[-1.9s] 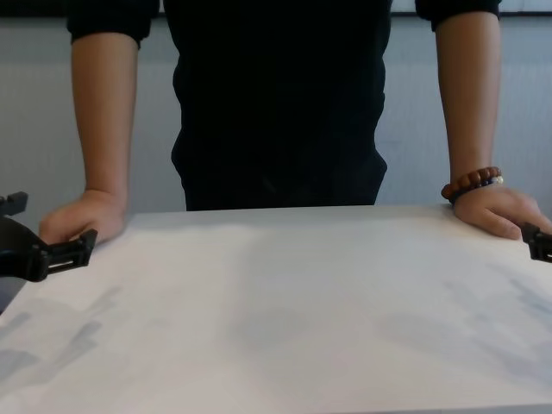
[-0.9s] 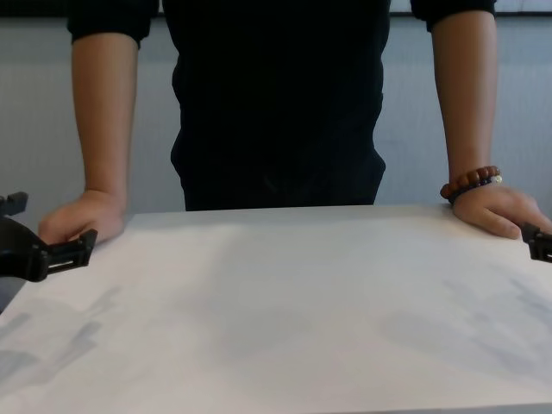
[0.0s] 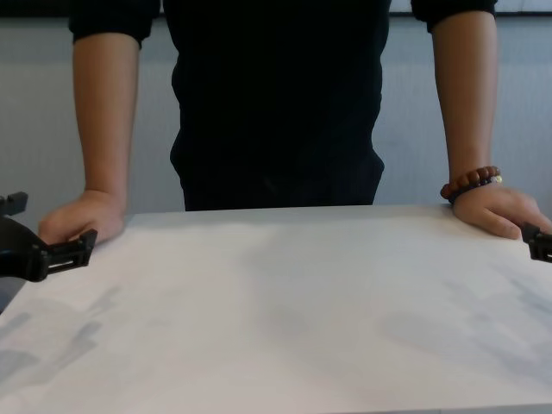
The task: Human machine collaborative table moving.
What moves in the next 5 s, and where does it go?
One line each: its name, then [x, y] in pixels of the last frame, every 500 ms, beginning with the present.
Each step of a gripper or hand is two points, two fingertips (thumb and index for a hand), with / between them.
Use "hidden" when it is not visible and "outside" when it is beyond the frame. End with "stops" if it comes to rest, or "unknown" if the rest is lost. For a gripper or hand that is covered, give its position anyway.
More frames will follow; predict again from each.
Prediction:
left gripper: [25, 200]/[93, 235] [25, 200]/[93, 235] [25, 200]/[93, 235] [34, 183]/[102, 231] [24, 189]/[88, 248] [0, 244]/[48, 305] [0, 285]/[33, 348] [13, 361]/[41, 412] [49, 389]/[56, 412] [88, 391]/[80, 412] [98, 384]/[90, 412]
right gripper: [524, 227]/[550, 193] [524, 227]/[550, 193] [524, 227]/[550, 193] [513, 238]/[550, 201] [504, 260]/[550, 218] [514, 296]/[550, 250] [529, 321]/[550, 273] [544, 411]/[550, 349] outside outside outside
hand on the left: [67, 254]/[40, 254] [68, 254]/[40, 255] [69, 254]/[41, 256] [70, 254]/[42, 257] [71, 254]/[43, 258] [71, 254]/[43, 258] [72, 254]/[44, 258] [72, 254]/[44, 258] [70, 251]/[43, 257] [81, 224]/[35, 259] outside
hand on the right: [516, 234]/[550, 234] [517, 235]/[550, 234] [519, 236]/[550, 235] [521, 237]/[550, 237] stops

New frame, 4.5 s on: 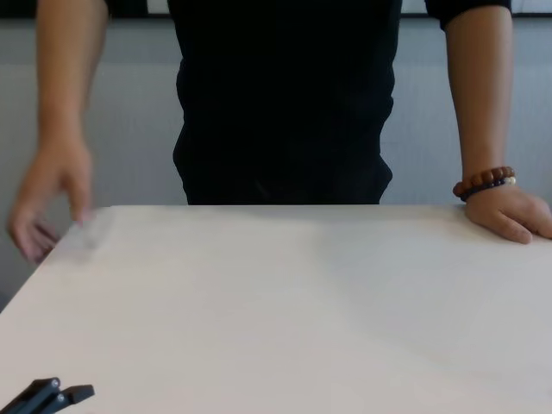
left gripper: [91, 391]/[83, 412] [99, 383]/[91, 412] [100, 376]/[94, 412] [97, 366]/[94, 412] [93, 351]/[93, 412] [89, 337]/[92, 412] [93, 345]/[96, 412] stops
hand on the left: [83, 221]/[34, 260] outside outside outside outside outside outside [82, 103]/[40, 130] [113, 144]/[89, 173] [114, 184]/[63, 219] [127, 198]/[57, 232]
hand on the right: [528, 239]/[550, 237] [523, 236]/[550, 236] [525, 237]/[550, 236] [528, 239]/[550, 237] [529, 240]/[550, 238] [530, 241]/[550, 239] [531, 240]/[550, 239] [520, 240]/[550, 241] [501, 241]/[550, 241] [498, 241]/[550, 240] [495, 240]/[550, 240]

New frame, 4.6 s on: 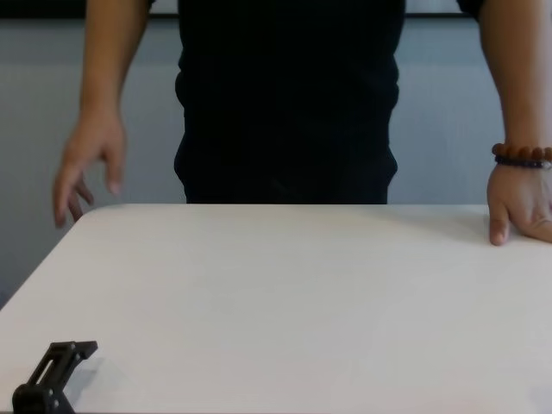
right gripper: outside outside outside [536, 412]/[538, 376] [539, 412]/[541, 369] [540, 412]/[543, 362] [542, 412]/[545, 356] [544, 412]/[547, 348] [542, 412]/[545, 344] stops
hand on the left: [115, 190]/[60, 224] [128, 199]/[57, 233] [142, 208]/[54, 241] [155, 217]/[52, 249] stops
hand on the right: [498, 241]/[550, 240] [495, 239]/[550, 240] [491, 238]/[550, 240] stops

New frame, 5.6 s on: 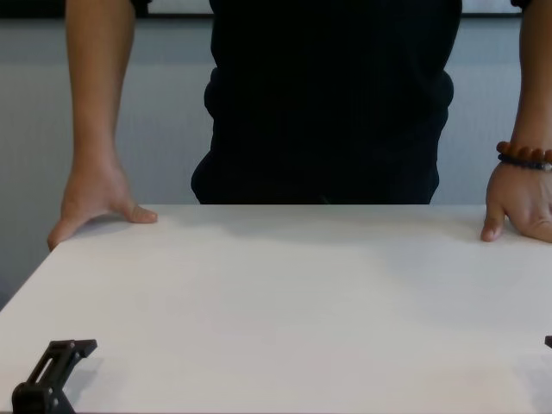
left gripper: [96, 344]/[98, 412] [96, 344]/[98, 412] [96, 344]/[98, 412] [96, 344]/[98, 412] [98, 350]/[100, 412] [101, 360]/[102, 397] [102, 364]/[103, 389] stops
right gripper: [543, 412]/[546, 341] [543, 412]/[546, 341] [543, 412]/[546, 341] [543, 412]/[545, 341] [540, 411]/[543, 351] [539, 395]/[542, 361] [539, 388]/[542, 364] stops
hand on the left: [154, 217]/[51, 249] [154, 217]/[51, 249] [154, 217]/[51, 249] [154, 217]/[52, 248] [154, 217]/[52, 249] [154, 217]/[52, 249] [154, 218]/[52, 250] [119, 228]/[56, 246] [86, 238]/[60, 243] [74, 240]/[60, 243] [70, 239]/[60, 242]
hand on the right: [488, 237]/[550, 240] [488, 237]/[550, 240] [487, 236]/[550, 240] [487, 236]/[550, 240] [487, 236]/[550, 240] [487, 236]/[550, 240] [488, 236]/[550, 240] [518, 236]/[550, 239] [545, 238]/[550, 241] [550, 243]/[550, 245] [550, 246]/[550, 247]

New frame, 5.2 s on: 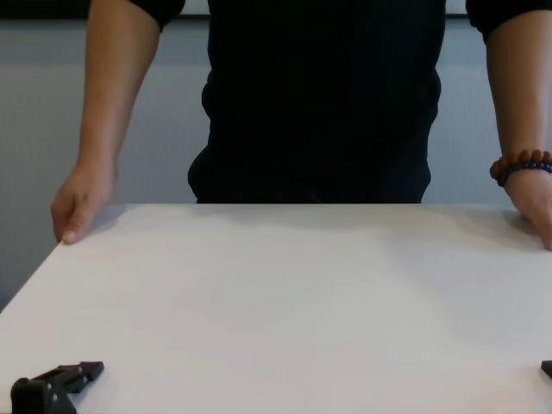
white table: [297, 310] [297, 310] [292, 309] [289, 304] [290, 285] [296, 253] [304, 228] [312, 205] [325, 207] [326, 218] [322, 229]
left gripper: [103, 366]/[103, 387] [103, 366]/[103, 387] [97, 367]/[97, 389] [99, 355]/[100, 377] [107, 314]/[108, 337] [124, 271]/[125, 293] [145, 236]/[146, 259] [169, 207]/[169, 229] [188, 215]/[187, 237] [191, 230]/[190, 251] [199, 244]/[198, 265]
right gripper: [539, 387]/[542, 365] [539, 386]/[542, 364] [538, 386]/[541, 363] [542, 382]/[544, 359] [542, 363]/[545, 340] [542, 321]/[545, 299] [531, 283]/[533, 261] [518, 261]/[520, 240] [511, 267]/[512, 245] [494, 275]/[496, 254] [484, 284]/[486, 264]
hand on the left: [68, 239]/[60, 241] [68, 241]/[59, 242] [66, 244]/[45, 250] [65, 241]/[44, 245] [67, 212]/[48, 216] [82, 176]/[60, 182] [97, 157]/[75, 163] [115, 133]/[90, 141] [134, 134]/[104, 141] [138, 150]/[109, 156] [135, 162]/[107, 168]
hand on the right: [550, 247]/[550, 248] [550, 249]/[550, 251] [550, 248]/[550, 251] [550, 247]/[550, 250] [550, 232]/[550, 236] [550, 199]/[550, 205] [550, 182]/[550, 188] [550, 175]/[550, 181] [550, 175]/[550, 181] [550, 180]/[550, 185] [545, 189]/[550, 193]

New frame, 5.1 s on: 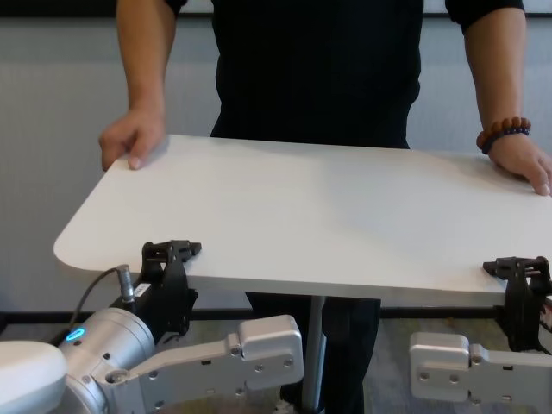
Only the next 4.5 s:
white table: [322, 231] [323, 237] [319, 243] [317, 245] [317, 246] [317, 247] [317, 247] [318, 246] [320, 245] [320, 241]
left gripper: [200, 247]/[199, 267] [206, 256]/[205, 276] [205, 263]/[204, 284] [203, 267]/[202, 287] [203, 267]/[202, 288] [203, 267]/[202, 288] [203, 266]/[202, 287] [203, 259]/[202, 291] [201, 244]/[202, 302] [195, 223]/[197, 298]
right gripper: [482, 286]/[484, 266] [482, 290]/[484, 269] [478, 298]/[480, 277] [475, 303]/[477, 282] [476, 303]/[478, 283] [476, 304]/[478, 283] [476, 304]/[478, 283] [476, 313]/[478, 282] [475, 333]/[477, 279] [474, 340]/[475, 267]
hand on the left: [135, 165]/[106, 170] [134, 175]/[109, 181] [131, 180]/[106, 186] [129, 182]/[104, 187] [129, 184]/[104, 189] [130, 184]/[104, 189] [131, 183]/[105, 188] [131, 183]/[106, 189] [132, 187]/[108, 192] [133, 188]/[108, 193]
hand on the right: [543, 191]/[550, 194] [543, 193]/[550, 198] [540, 200]/[550, 205] [540, 204]/[550, 210] [544, 204]/[550, 211] [548, 204]/[550, 212] [549, 204]/[550, 213] [550, 203]/[550, 211] [550, 195]/[550, 204] [550, 192]/[550, 202]

